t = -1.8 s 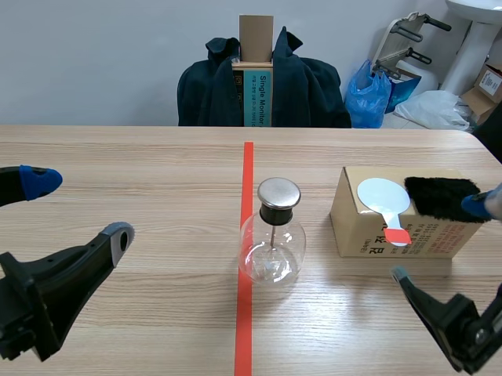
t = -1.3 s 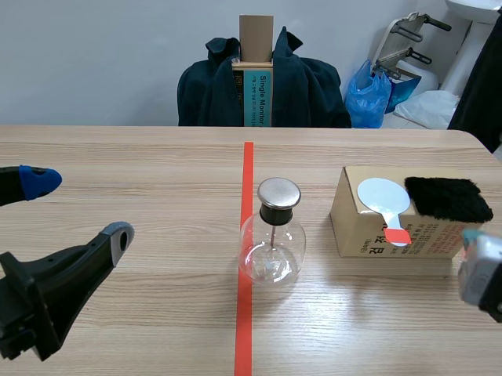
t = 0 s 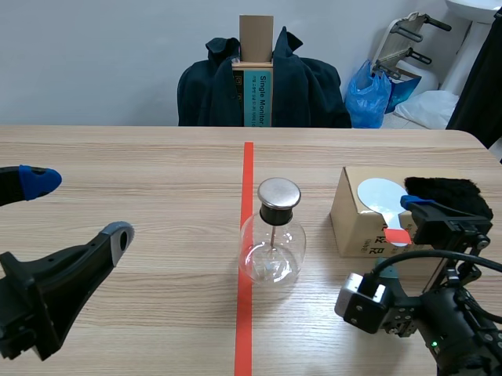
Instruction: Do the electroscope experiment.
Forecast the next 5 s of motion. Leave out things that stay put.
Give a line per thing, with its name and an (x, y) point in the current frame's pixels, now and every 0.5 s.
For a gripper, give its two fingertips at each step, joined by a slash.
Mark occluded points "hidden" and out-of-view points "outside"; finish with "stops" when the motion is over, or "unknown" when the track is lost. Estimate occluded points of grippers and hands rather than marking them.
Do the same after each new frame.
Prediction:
white round paddle with red-taped handle: (387, 205) (387, 205) (387, 205) (392, 196) (421, 135) (450, 61) hidden hidden (352, 44) (340, 164) (327, 175)
robot's left gripper: (52, 180)/(117, 222) (52, 180)/(117, 222) (52, 180)/(117, 222) (52, 180)/(117, 222) (52, 180)/(117, 222) (62, 198)/(111, 233) (106, 228)/(106, 228) (210, 254)/(210, 254) (217, 256)/(217, 256) stops
robot's right gripper: (379, 261)/(406, 205) (377, 259)/(404, 203) (385, 237)/(395, 218) (393, 228)/(393, 227) (420, 172)/(421, 171) outside outside outside (372, 79)/(373, 77) (371, 197)/(371, 196) (373, 190)/(373, 189)

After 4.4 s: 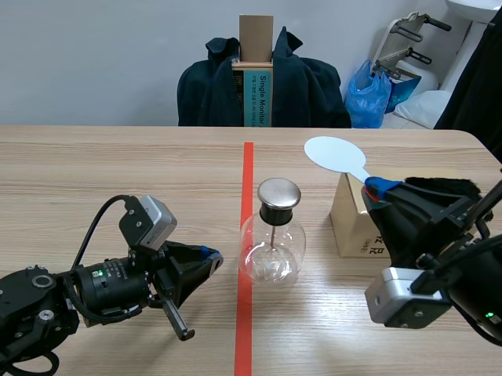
white round paddle with red-taped handle: (343, 161) (330, 173) (317, 184) (305, 195) (306, 196) (324, 183) (344, 174) (326, 182) (302, 192) (307, 188) (358, 165)
robot's right gripper: (369, 192)/(369, 191) (375, 188)/(376, 186) (354, 206)/(355, 205) (336, 226)/(336, 225) (334, 229)/(334, 228) (363, 201)/(363, 200) (380, 192)/(381, 191) (348, 212)/(348, 211) (335, 220)/(336, 219) (336, 219)/(337, 218) (374, 189)/(375, 188)

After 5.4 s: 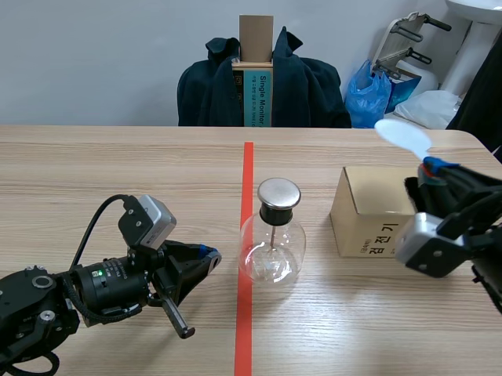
white round paddle with red-taped handle: (408, 144) hidden hidden hidden hidden hidden (463, 208) (454, 212) (452, 214) (468, 213) (449, 212)
robot's left gripper: (214, 253)/(214, 253) (213, 255)/(213, 255) (167, 229)/(167, 229) (120, 238)/(123, 247) (105, 201)/(133, 271) (105, 203)/(134, 273) (105, 204)/(134, 275) (106, 206)/(134, 277) stops
robot's right gripper: (424, 168)/(425, 166) outside outside outside outside (485, 219)/(486, 218) (473, 238)/(474, 237) (471, 241)/(472, 240) (476, 248)/(477, 247) (446, 249)/(447, 248) (450, 247)/(450, 246)

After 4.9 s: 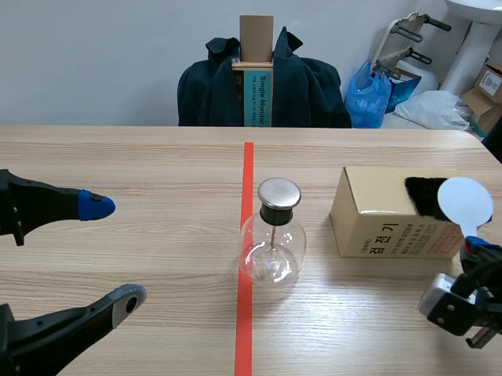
white round paddle with red-taped handle: (467, 211) (455, 215) (465, 209) (451, 205) (448, 206) (456, 207) (500, 100) hidden hidden hidden (362, 49)
robot's left gripper: (106, 208)/(134, 280) (110, 210)/(141, 282) (110, 210)/(141, 283) (110, 210)/(141, 282) (110, 210)/(141, 282) (110, 210)/(141, 282) (110, 210)/(141, 282) (139, 229)/(139, 229) (196, 244)/(196, 244) (213, 245)/(213, 245) (213, 244)/(213, 244)
robot's right gripper: (468, 247)/(469, 246) (448, 251)/(449, 249) (456, 244)/(457, 243) (463, 238)/(464, 237) (467, 242)/(468, 241) (460, 239)/(461, 238) outside outside outside outside (379, 81)/(381, 79)

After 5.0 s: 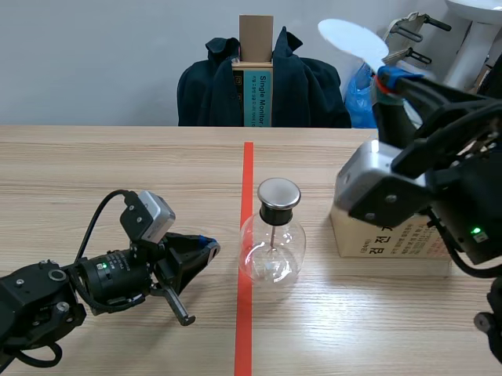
white round paddle with red-taped handle: (362, 49) (327, 107) (351, 158) (357, 163) (321, 176) (285, 192) (282, 192) (337, 166) (358, 162) (315, 175) (287, 188)
robot's right gripper: (379, 81)/(381, 79) (344, 137)/(345, 136) (364, 185)/(364, 184) (369, 189)/(369, 188) (332, 204)/(332, 203) (310, 220)/(310, 219) (309, 219)/(309, 218) (353, 192)/(354, 191) (375, 185)/(375, 183) (329, 204)/(330, 203) (310, 219)/(310, 218)

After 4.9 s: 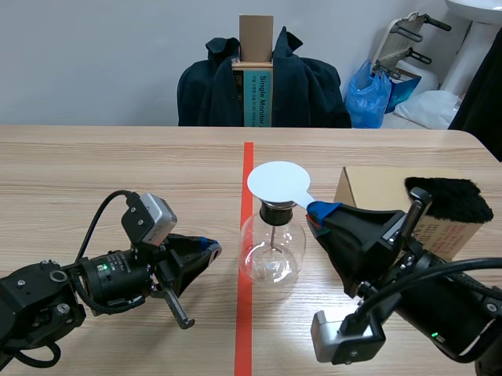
white round paddle with red-taped handle: (286, 189) (292, 186) (339, 173) (340, 172) (311, 180) (296, 186) (296, 186) (296, 186) (306, 183) (348, 166) (371, 161)
robot's right gripper: (311, 217)/(311, 216) (314, 215)/(314, 214) (355, 198)/(356, 197) (361, 196)/(361, 195) (330, 208)/(330, 207) (321, 214)/(321, 213) (321, 214)/(321, 213) (321, 214)/(321, 213) (321, 214)/(322, 213) (367, 191)/(367, 190) (371, 190)/(371, 189)

